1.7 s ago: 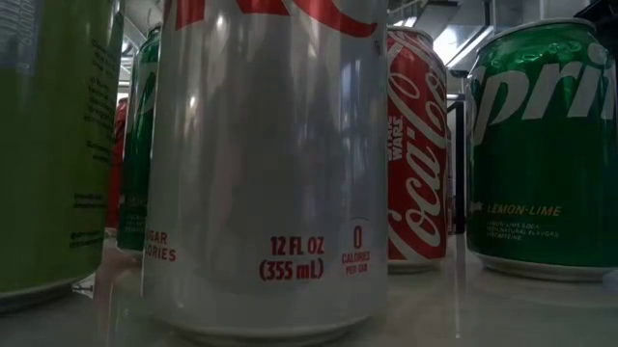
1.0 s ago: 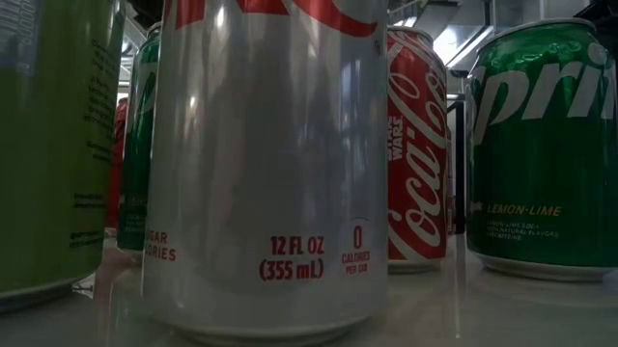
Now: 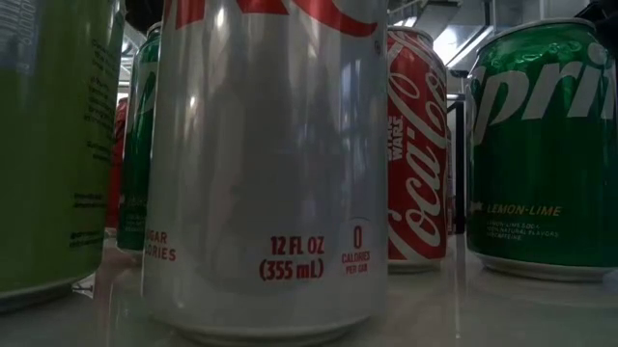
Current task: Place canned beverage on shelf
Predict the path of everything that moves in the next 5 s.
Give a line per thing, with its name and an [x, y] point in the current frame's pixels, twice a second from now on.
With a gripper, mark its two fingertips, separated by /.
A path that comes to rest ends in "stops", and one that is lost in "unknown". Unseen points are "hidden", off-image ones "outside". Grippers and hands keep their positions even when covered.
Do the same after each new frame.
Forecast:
left gripper: outside outside outside [87, 69]/[178, 69] [89, 104]/[174, 104] [91, 138]/[170, 138] [94, 148]/[165, 148] [93, 146]/[163, 146] outside outside outside

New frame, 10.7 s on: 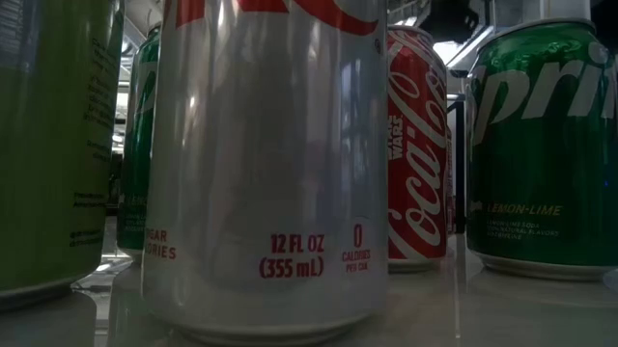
right gripper: outside outside [391, 111]/[473, 111] [395, 136]/[472, 136] [399, 151]/[462, 151] outside outside outside outside outside outside

